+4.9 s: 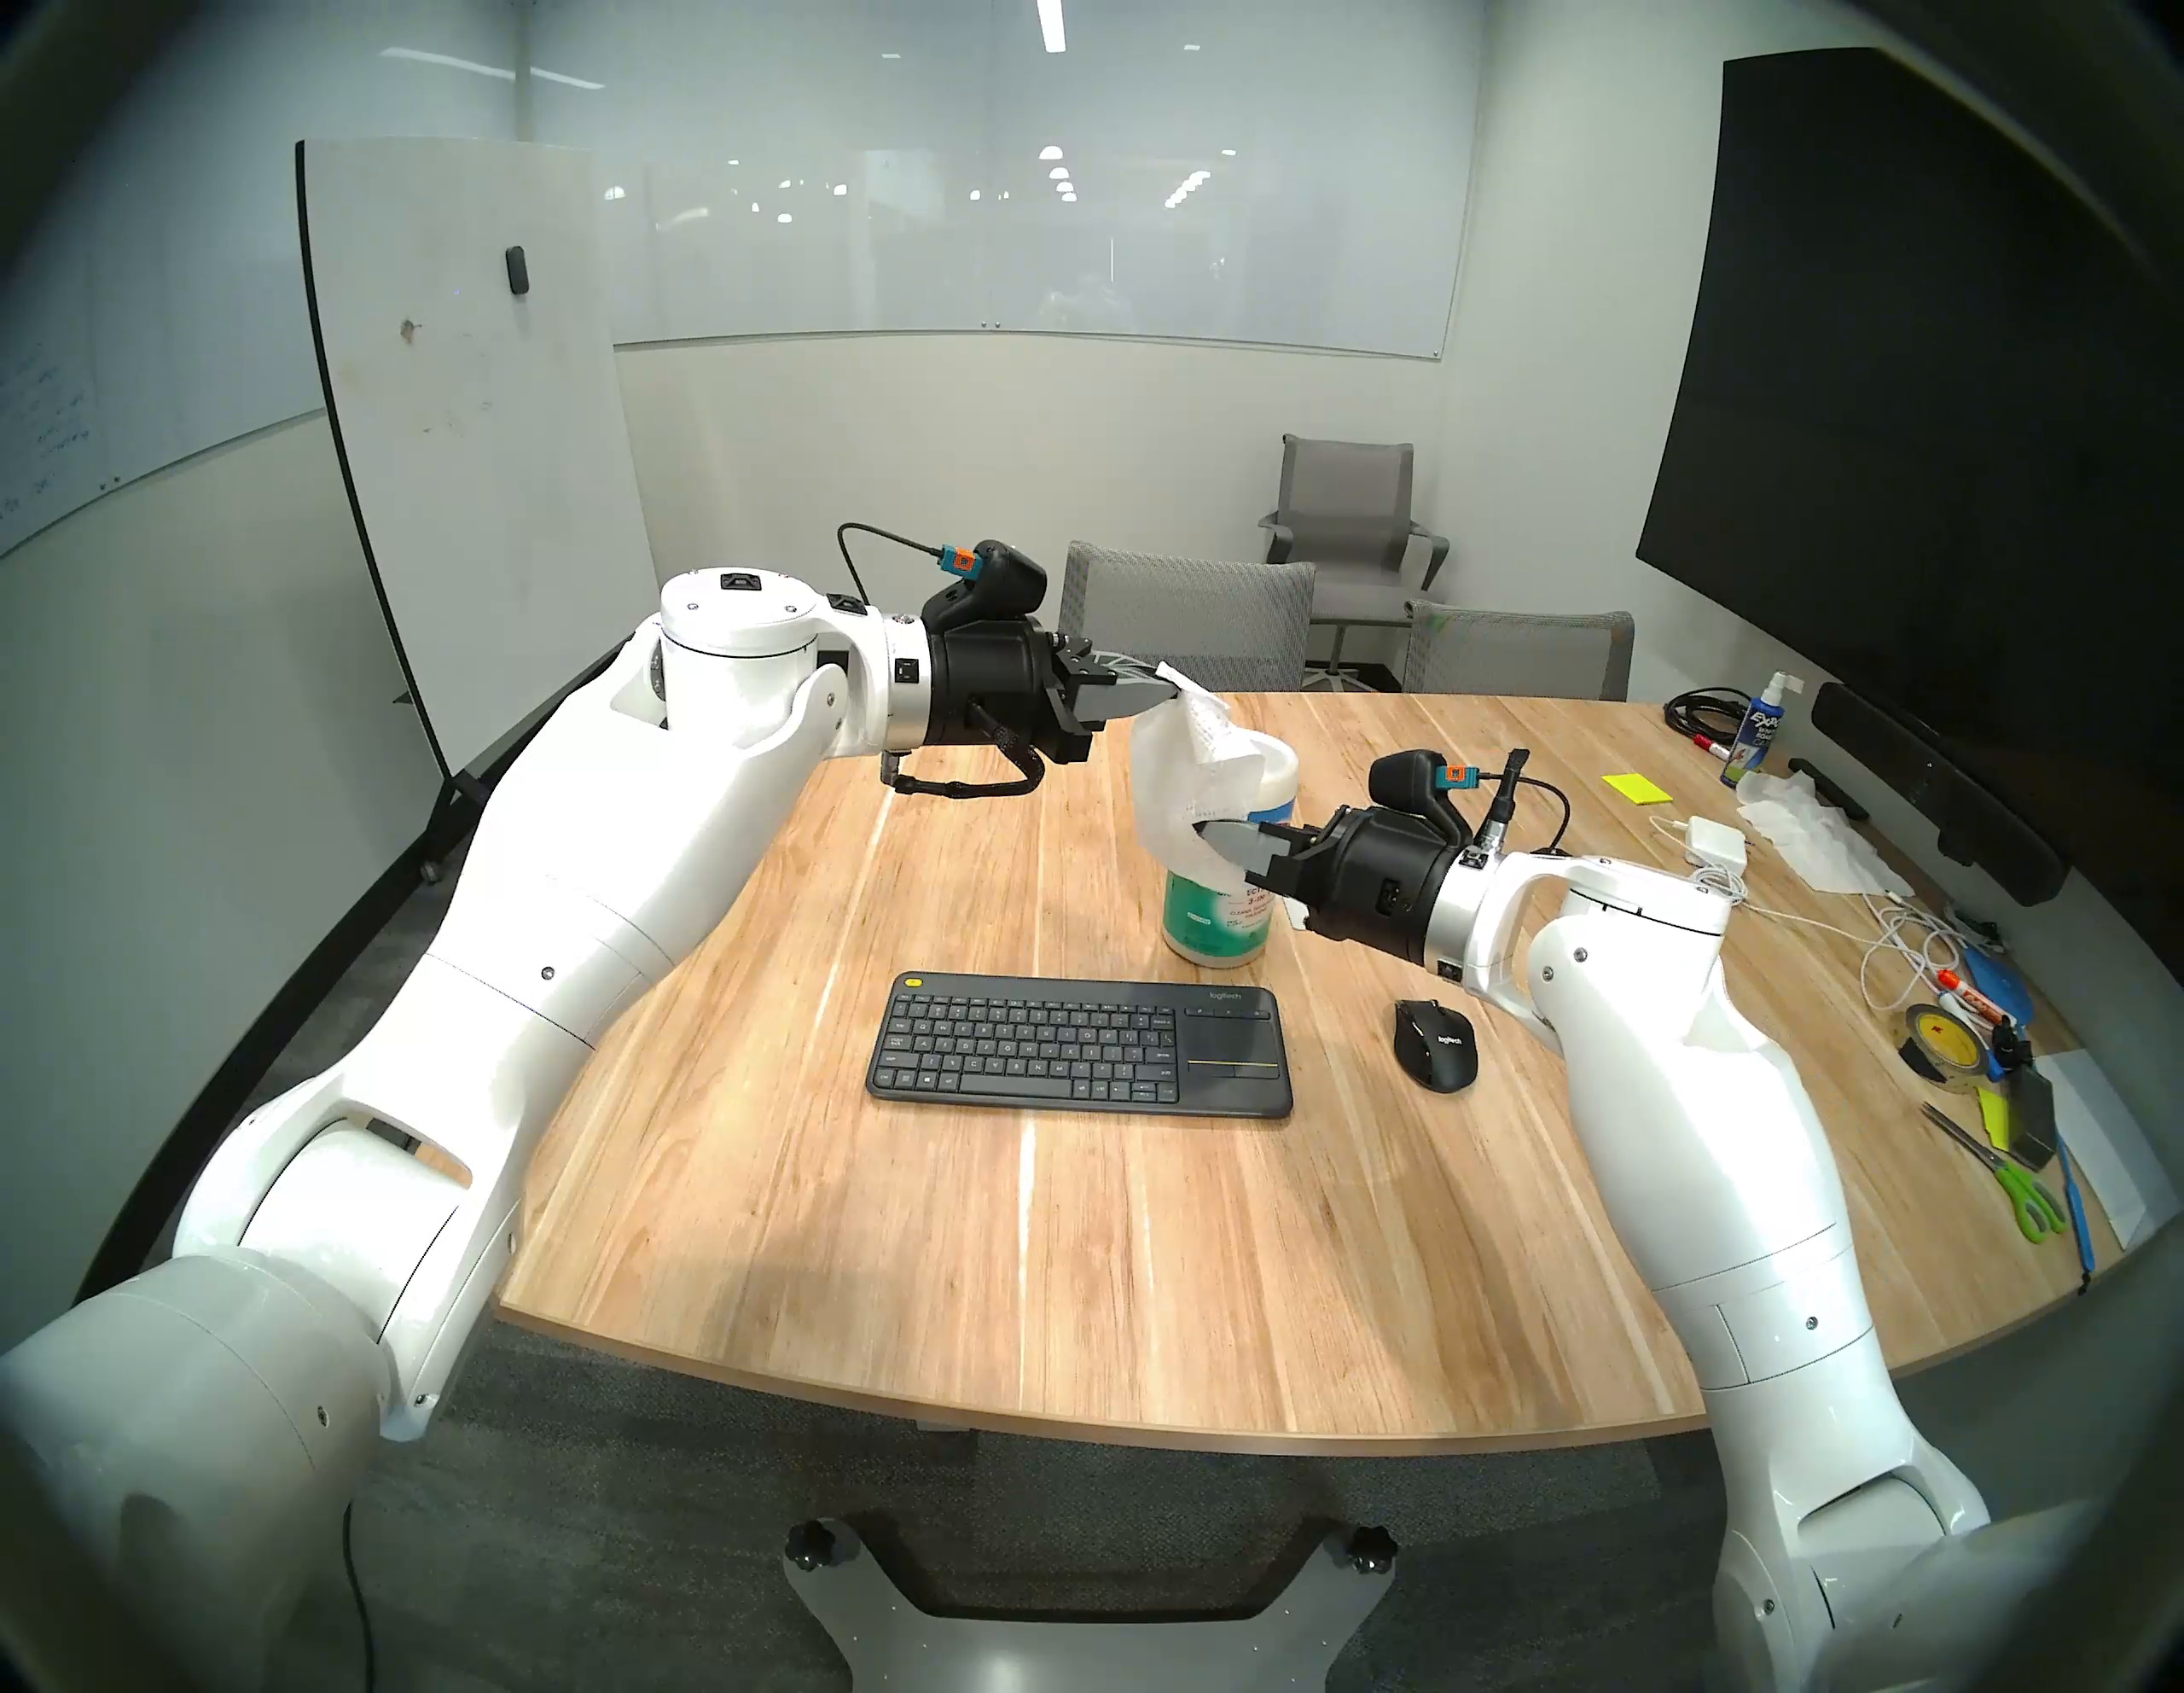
white disinfecting wipe: (1205, 785) (1205, 782) (1205, 820) (1210, 900) (1233, 913) (1256, 907) (1273, 906) (1282, 910) (1293, 909) (1304, 917) (1320, 932)
robot's left gripper: (1179, 678)/(1182, 680) (1181, 679)/(1183, 681) (1205, 666)/(1208, 669) (1170, 652)/(1222, 715) (1114, 707)/(1167, 771) (1069, 761)/(1119, 825) (1032, 790)/(1083, 857) (990, 818)/(1043, 886) (978, 835)/(1032, 903) stops
robot's right gripper: (1218, 831)/(1188, 830) (1211, 826)/(1209, 826) (1219, 829)/(1217, 828) (1236, 829)/(1234, 828) (1270, 827)/(1268, 827) (1295, 821)/(1293, 820) (1311, 822)/(1309, 822) (1323, 824)/(1321, 824) (1331, 825)/(1329, 825) (1344, 823)/(1342, 823) (1364, 841)/(1362, 841)

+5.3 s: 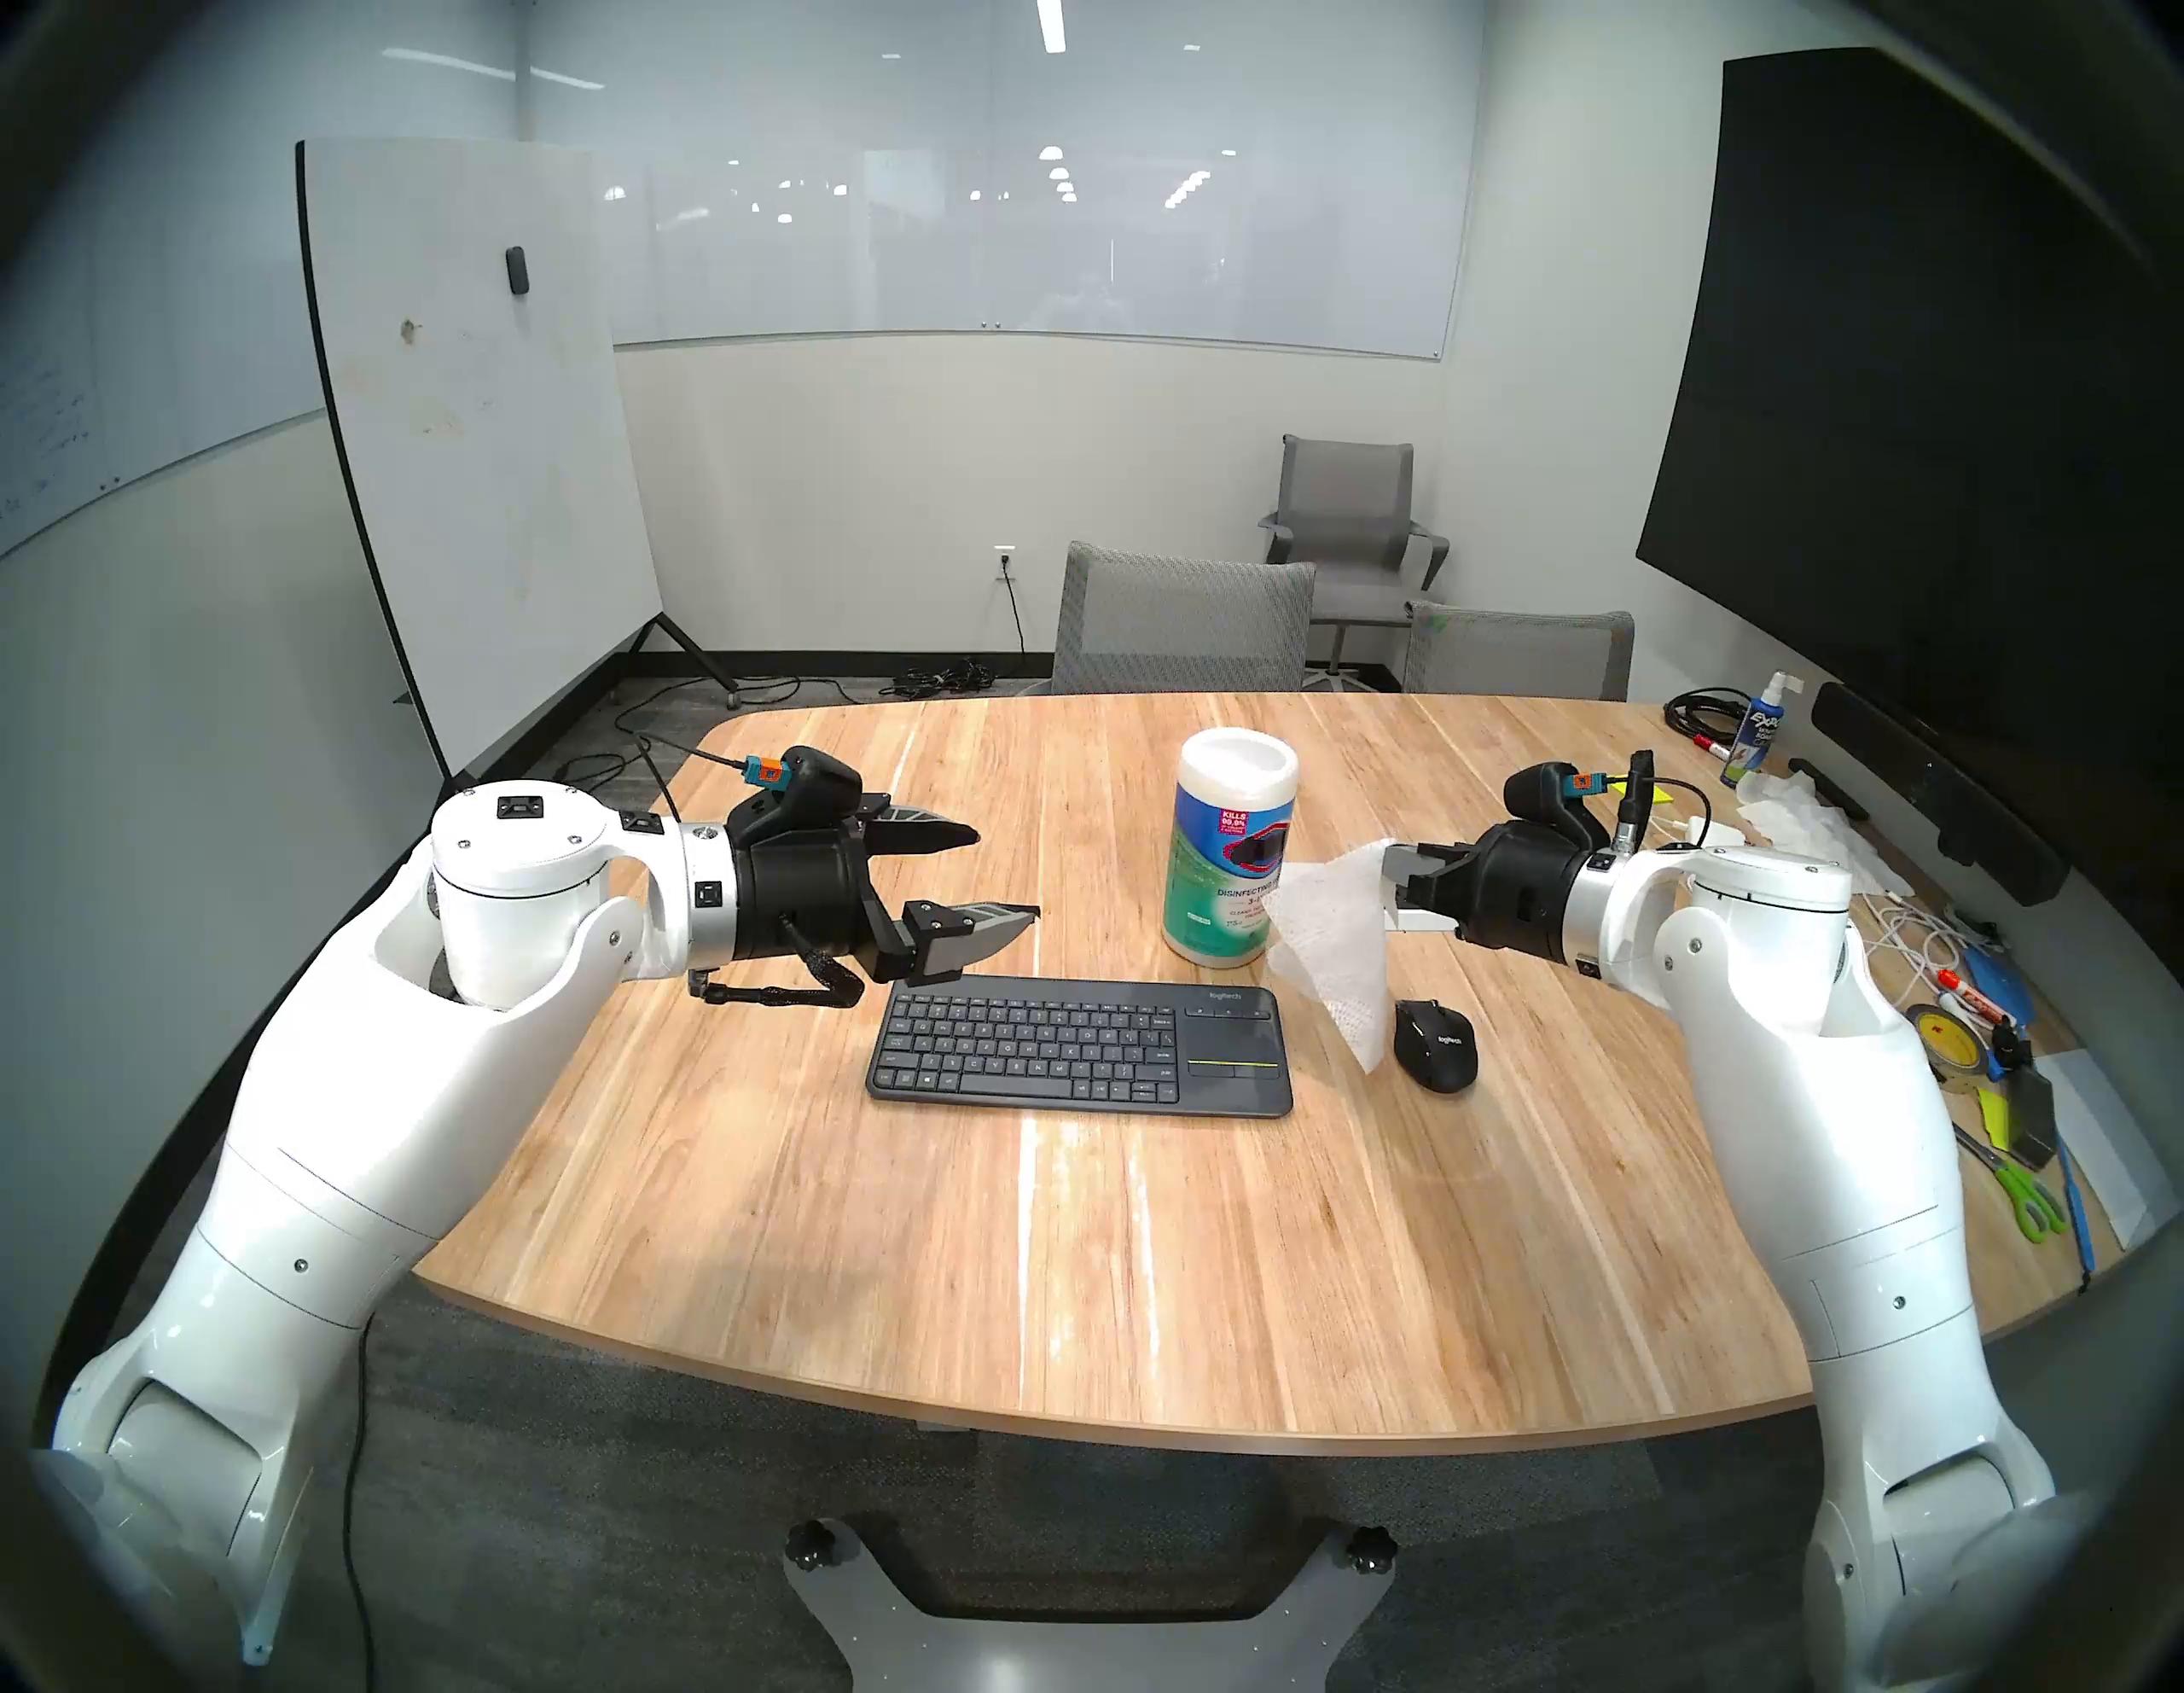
white disinfecting wipe: (1334, 942) (1341, 939) (1402, 925) (1453, 922) (1474, 944) (1469, 996) (1436, 1045) (1425, 1049) (1439, 1045) (1453, 1038) (1465, 1023)
robot's right gripper: (1370, 855)/(1367, 856) (1382, 854)/(1379, 854) (1446, 832)/(1443, 832) (1486, 827)/(1483, 826) (1532, 864)/(1529, 864) (1516, 911)/(1513, 911) (1476, 972)/(1474, 973) (1442, 966)/(1439, 966) (1463, 956)/(1461, 956) (1504, 946)/(1501, 946) (1531, 938)/(1528, 938)

